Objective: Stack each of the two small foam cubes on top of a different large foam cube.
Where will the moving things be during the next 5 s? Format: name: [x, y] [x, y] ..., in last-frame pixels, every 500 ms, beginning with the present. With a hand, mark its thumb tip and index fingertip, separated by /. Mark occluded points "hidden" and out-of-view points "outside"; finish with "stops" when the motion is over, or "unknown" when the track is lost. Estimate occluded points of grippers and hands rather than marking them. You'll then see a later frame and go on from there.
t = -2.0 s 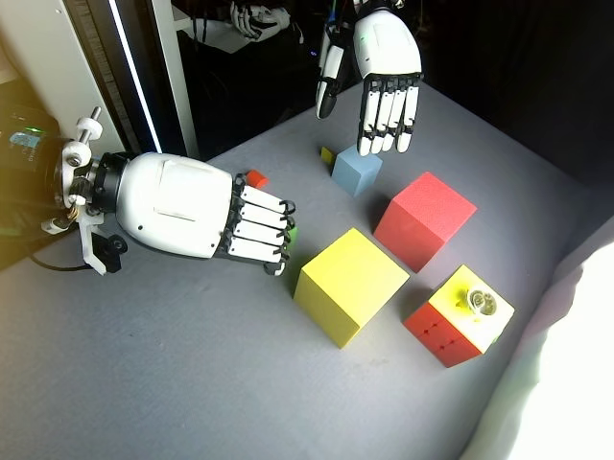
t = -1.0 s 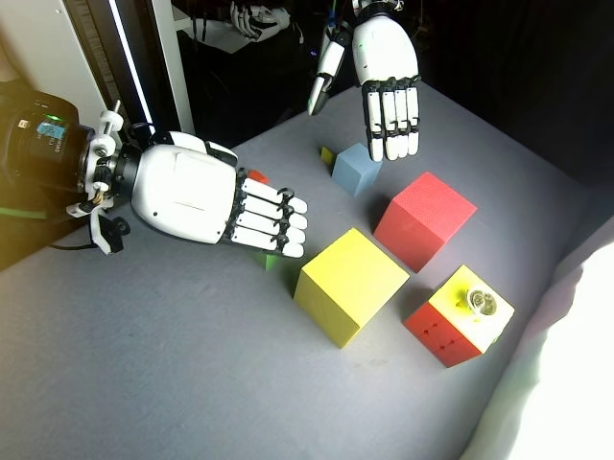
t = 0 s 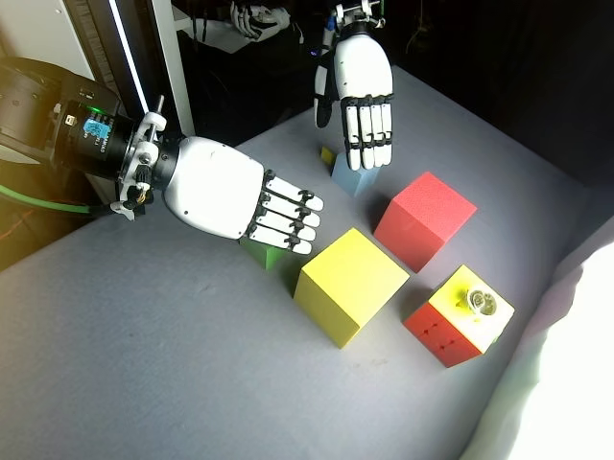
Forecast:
small light blue foam cube: [357, 170] [357, 170] [357, 170] [357, 170] [357, 170] [357, 170] [357, 169] [356, 169] [355, 168] [357, 166] [372, 161]
left robot hand: [235, 213]/[323, 204] [240, 211]/[328, 201] [243, 224]/[332, 223] [244, 227]/[329, 228] [242, 229]/[325, 230] [242, 229]/[324, 230] [243, 229]/[319, 229] [244, 228]/[315, 229] [245, 228]/[306, 229] [235, 228]/[283, 230] [208, 227]/[262, 233]
right robot hand: [320, 126]/[355, 170] [322, 134]/[358, 177] [325, 140]/[358, 184] [330, 148]/[365, 192] [338, 152]/[372, 195] [339, 154]/[373, 196] [341, 155]/[371, 195] [343, 155]/[369, 194] [345, 155]/[365, 192] [348, 153]/[365, 188] [363, 145]/[383, 183]

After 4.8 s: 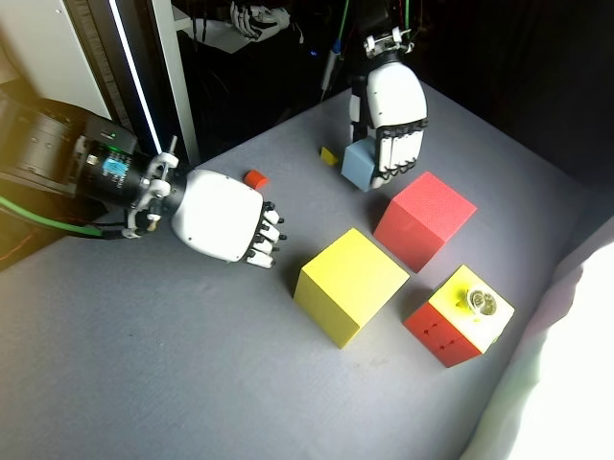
small light blue foam cube: [366, 164] [383, 157] [405, 151] [429, 148] [433, 165] [435, 178] [435, 181] [436, 184] stops
small green foam cube: hidden hidden [210, 265] [232, 276] [278, 292] hidden hidden hidden hidden hidden hidden
left robot hand: [220, 225]/[272, 229] [190, 230]/[248, 239] [184, 245]/[248, 251] [202, 257]/[274, 263] [246, 273]/[322, 279] [327, 267]/[397, 278] [339, 256]/[406, 264] [352, 245]/[416, 251] [358, 242]/[421, 247] [357, 248]/[421, 254] [357, 248]/[424, 255]
right robot hand: [357, 149]/[375, 186] [373, 140]/[394, 179] [395, 132]/[420, 174] [418, 126]/[448, 170] [423, 146]/[452, 189] [426, 159]/[454, 202] [427, 162]/[454, 205] [427, 166]/[455, 208] stops

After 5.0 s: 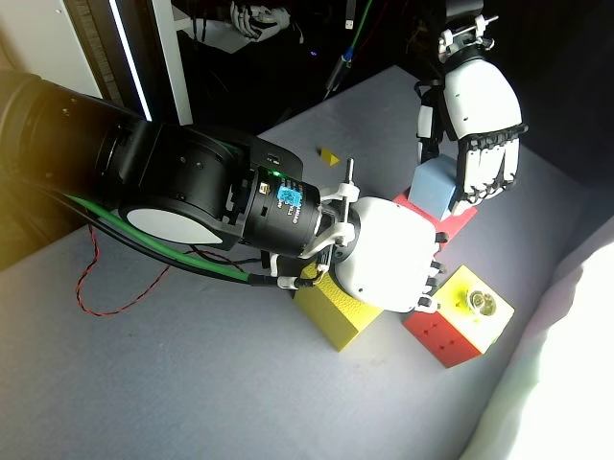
small light blue foam cube: [436, 188] [429, 192] [425, 195] stops
left robot hand: [357, 248]/[424, 255] [359, 244]/[441, 263] [361, 241]/[451, 267] [375, 232]/[458, 269] [390, 224]/[464, 271] [405, 215]/[484, 279] [409, 213]/[535, 303] [374, 243]/[518, 403] [255, 259]/[386, 357] [212, 266]/[324, 327] [203, 268]/[298, 309]
right robot hand: [428, 169]/[456, 213] [415, 175]/[458, 220] [407, 178]/[459, 224] [400, 176]/[463, 224] [393, 174]/[467, 224] [388, 167]/[478, 221] [368, 149]/[455, 212] [355, 136]/[446, 202] [348, 130]/[432, 192] [347, 127]/[419, 186] [351, 126]/[417, 184]

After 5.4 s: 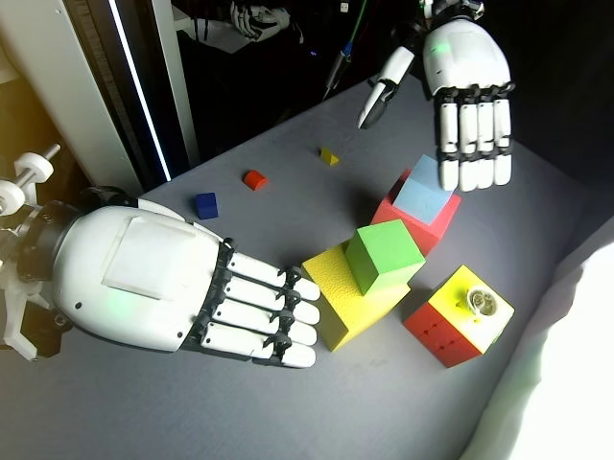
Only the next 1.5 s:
right robot hand: [361, 127]/[449, 190] [392, 127]/[488, 177] [375, 111]/[454, 157] [367, 105]/[446, 151]

